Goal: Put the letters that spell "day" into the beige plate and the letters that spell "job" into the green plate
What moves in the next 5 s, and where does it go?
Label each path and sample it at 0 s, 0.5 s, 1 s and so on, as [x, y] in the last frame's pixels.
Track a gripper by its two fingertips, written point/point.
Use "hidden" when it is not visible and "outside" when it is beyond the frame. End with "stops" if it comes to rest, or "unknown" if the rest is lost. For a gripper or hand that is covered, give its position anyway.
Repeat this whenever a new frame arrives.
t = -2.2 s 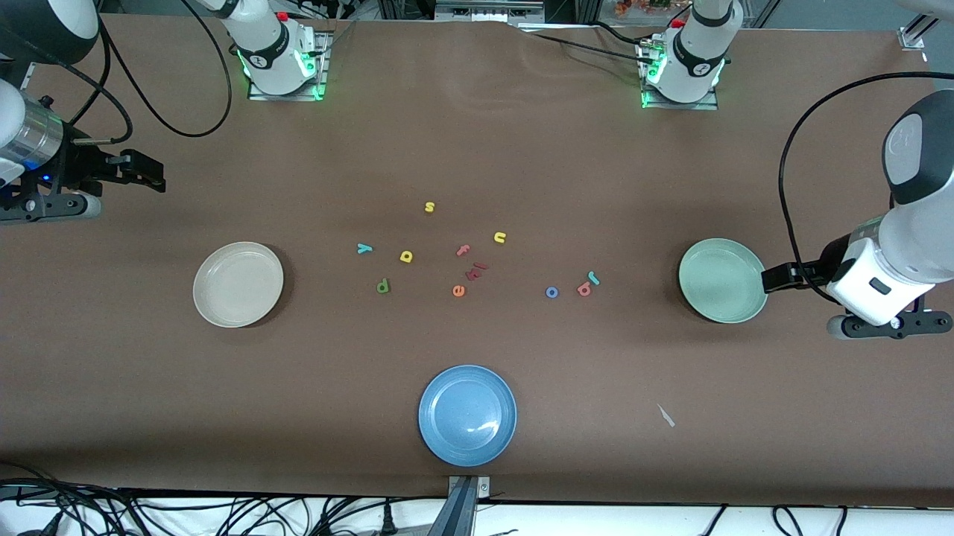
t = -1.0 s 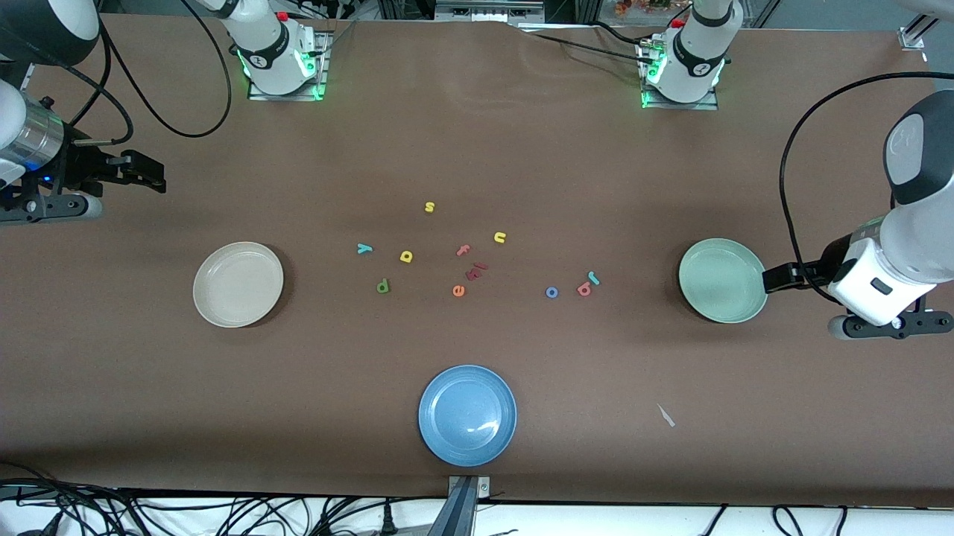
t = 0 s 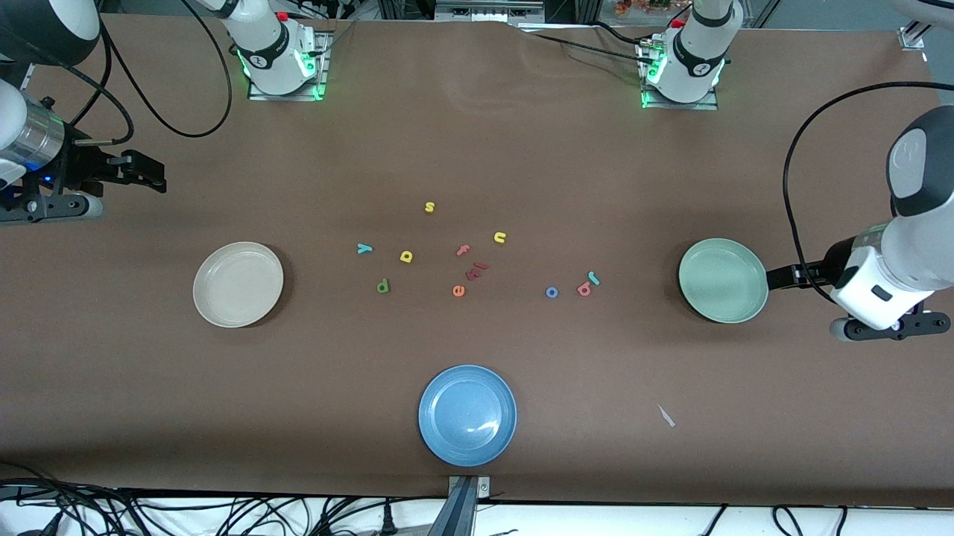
robot's left gripper: [771, 283]/[826, 277] [747, 282]/[798, 275] [740, 281]/[791, 278] [757, 282]/[809, 284] stops
robot's right gripper: [105, 192]/[162, 188] [106, 192]/[164, 188] [109, 192]/[167, 188] [110, 192]/[167, 188] [114, 191]/[171, 187] [115, 191]/[172, 187] [118, 190]/[176, 186] [149, 183]/[207, 182] [162, 180]/[220, 181] [150, 181]/[208, 183] [175, 187]/[231, 187]

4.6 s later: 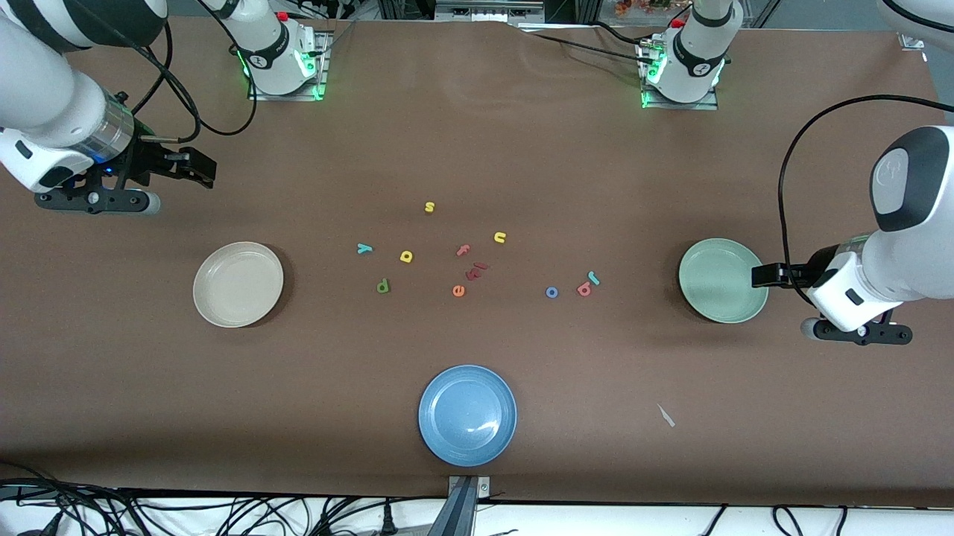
robot's left gripper: [755, 281]/[808, 284] [753, 279]/[805, 282] [750, 278]/[801, 281] [729, 274]/[777, 270] [657, 286]/[696, 270] [619, 298]/[646, 270] [594, 294]/[614, 269] [595, 288]/[609, 270] [589, 289]/[601, 271] [590, 284]/[597, 274] [592, 279]/[594, 276]
robot's right gripper: [151, 181]/[209, 184] [186, 191]/[240, 191] [233, 222]/[283, 224] [284, 260]/[330, 261] [333, 281]/[374, 279] [361, 282]/[400, 278] [365, 282]/[400, 277] [368, 284]/[393, 280] [372, 286]/[390, 284] [372, 287]/[383, 286] [286, 294]/[299, 292]

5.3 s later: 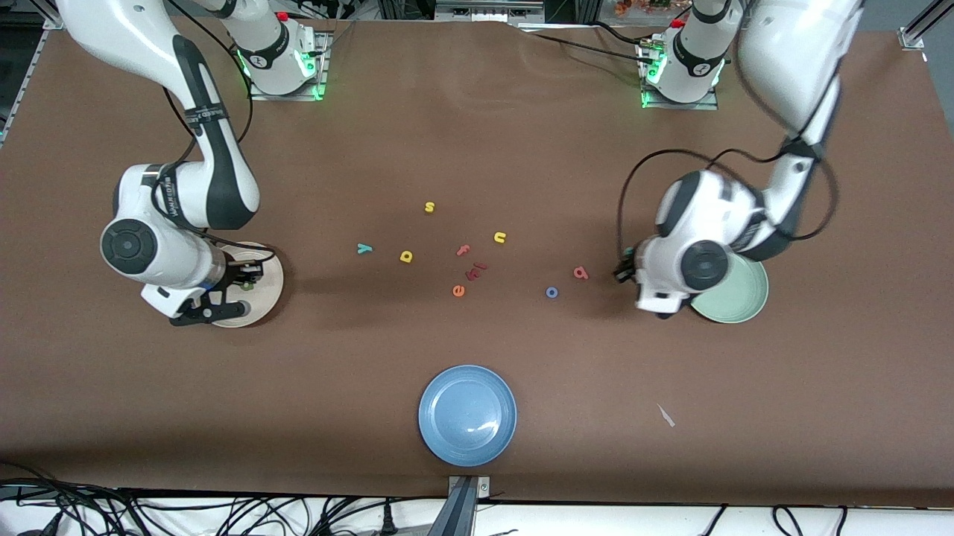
green letter d: [247, 283] [274, 281] stops
robot's left gripper: [627, 258]/[631, 255] [725, 259]/[729, 257] [704, 275]/[725, 264] [628, 274]/[660, 250] [576, 286]/[602, 265] [575, 286]/[594, 270] [571, 277]/[586, 265] [576, 274]/[584, 267] [687, 252]/[697, 245] [757, 256]/[767, 251] [737, 272]/[755, 263]
robot's right gripper: [240, 282]/[253, 280] [234, 276]/[258, 274] [262, 256]/[303, 260] [346, 248]/[384, 260] [384, 249]/[417, 264] [391, 250]/[420, 264] [396, 252]/[414, 261] [400, 254]/[411, 259] [398, 255]/[408, 260] [308, 264]/[321, 266] [252, 274]/[265, 273]

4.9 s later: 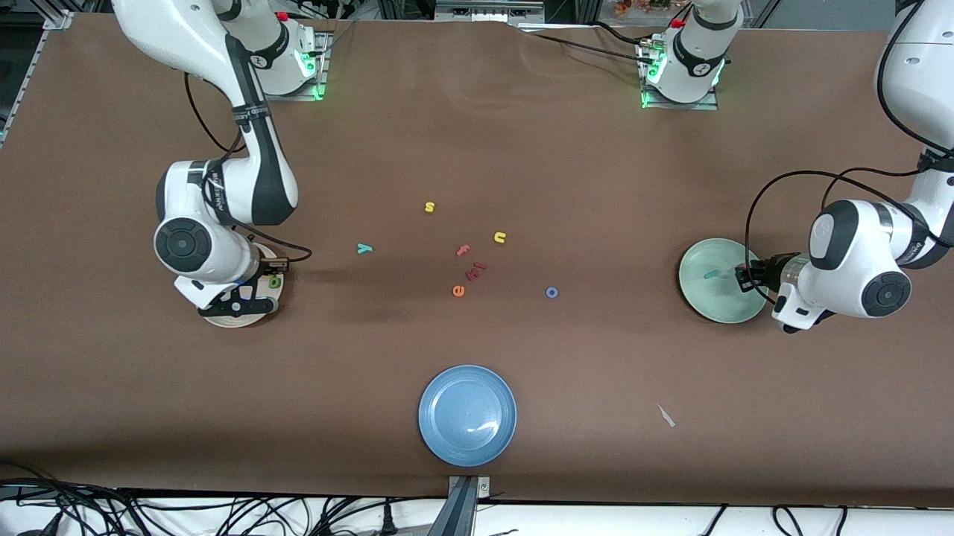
robot's left gripper: [739, 269]/[751, 264] [712, 278]/[749, 258] [591, 292]/[625, 268] [552, 309]/[579, 291] [543, 307]/[564, 294] [539, 301]/[557, 289] [545, 299]/[556, 291] [554, 293]/[562, 288] [668, 273]/[678, 266] [718, 279]/[727, 274] [690, 279]/[699, 273]
robot's right gripper: [260, 271]/[273, 271] [226, 283]/[247, 279] [254, 272]/[296, 269] [308, 256]/[347, 243] [310, 266]/[338, 237] [338, 255]/[360, 222] [345, 258]/[361, 225] [354, 263]/[367, 231] [359, 262]/[367, 238] [363, 255]/[366, 247] [344, 261]/[347, 253]

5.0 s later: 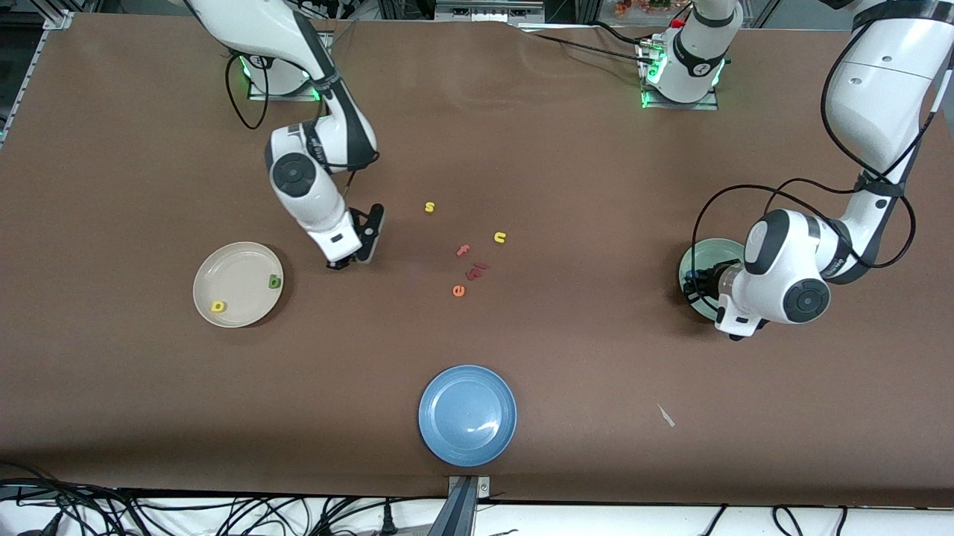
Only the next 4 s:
robot's left gripper: [689, 279]/[698, 274] [694, 284]/[713, 273] [773, 280]/[820, 261] [833, 256]/[895, 250] [842, 244]/[908, 239] [872, 231]/[940, 221] [861, 206]/[930, 196] [848, 209]/[915, 199] [854, 210]/[920, 199]
robot's right gripper: [350, 260]/[352, 252] [263, 262]/[268, 254] [210, 269]/[219, 258] [205, 289]/[229, 252] [200, 282]/[234, 250] [223, 261]/[266, 241] [201, 204]/[253, 197] [129, 194]/[184, 194] [111, 196]/[165, 199]

